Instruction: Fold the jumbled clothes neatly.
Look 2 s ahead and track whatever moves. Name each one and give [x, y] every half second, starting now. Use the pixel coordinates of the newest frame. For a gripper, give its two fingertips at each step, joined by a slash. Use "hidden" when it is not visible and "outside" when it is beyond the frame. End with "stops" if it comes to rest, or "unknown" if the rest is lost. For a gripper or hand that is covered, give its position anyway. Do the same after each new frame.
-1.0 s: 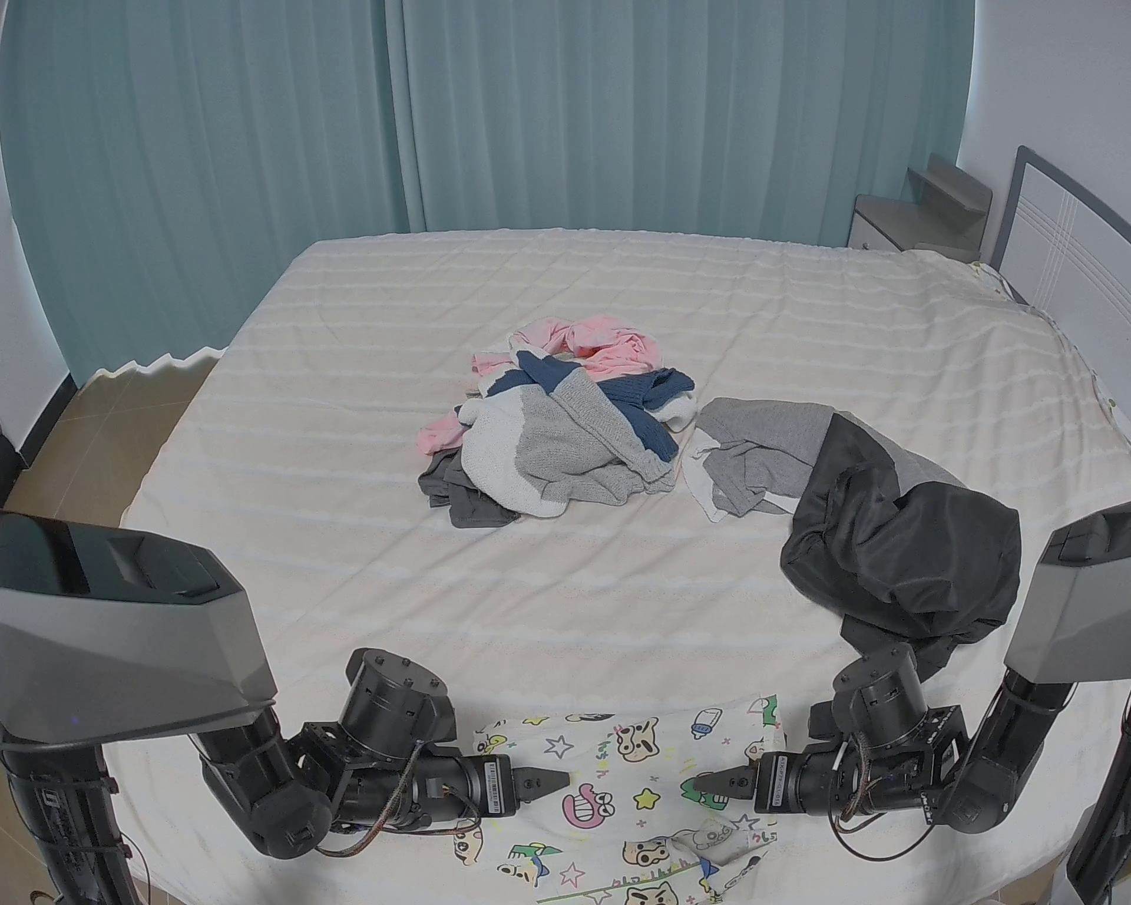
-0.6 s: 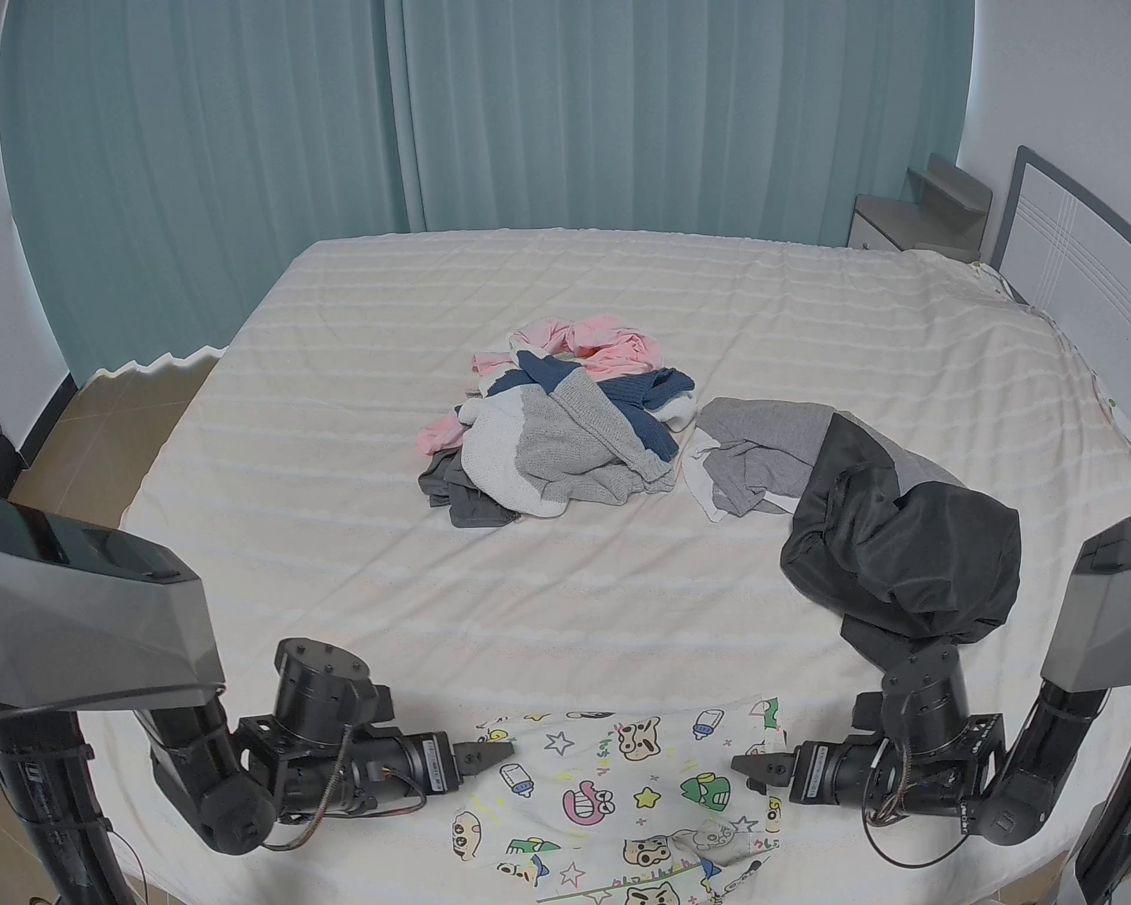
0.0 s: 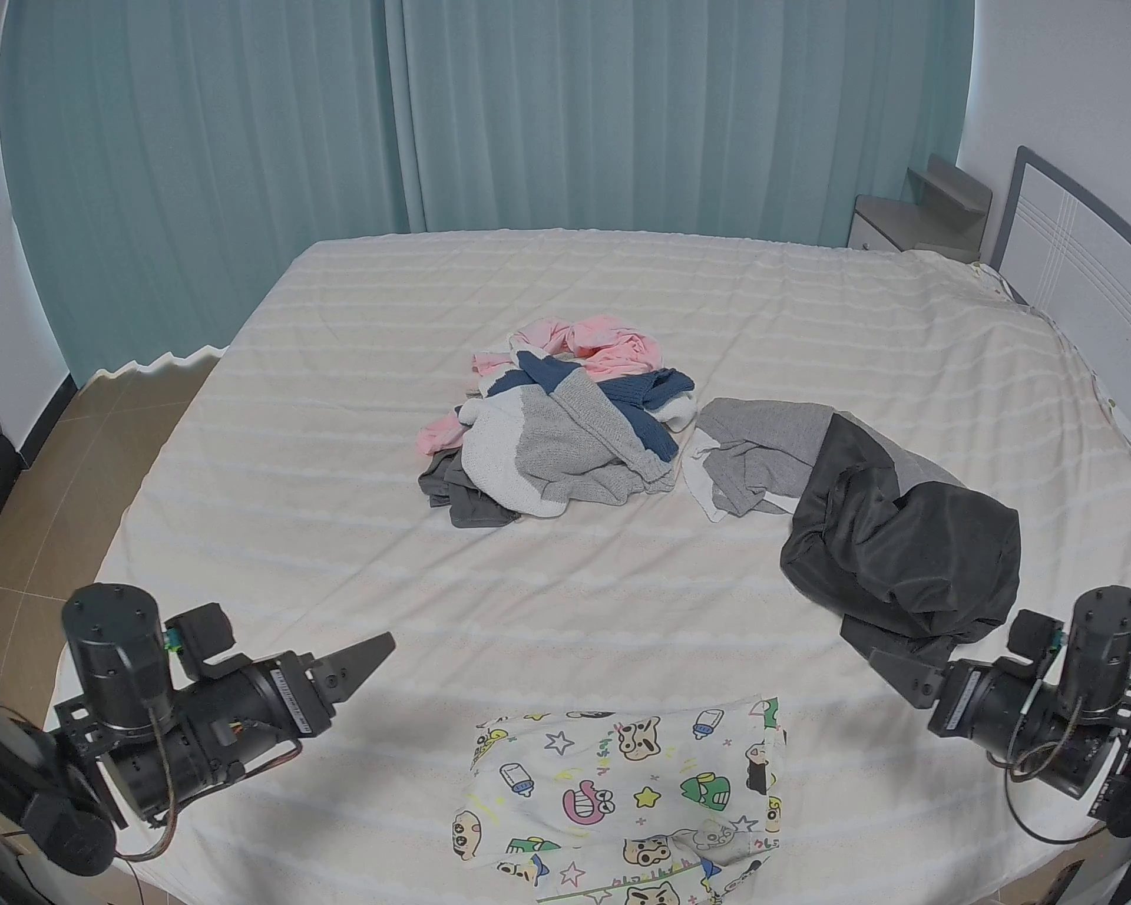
robot's left gripper: [311, 661]/[384, 641] [135, 671]/[202, 665] [5, 735]/[51, 720] outside/[39, 743] [34, 753]/[102, 779]
robot's right gripper: [877, 647]/[939, 658] [1030, 652]/[1078, 666] [1101, 709]/outside [1077, 736]/outside [1070, 749]/[1128, 712]

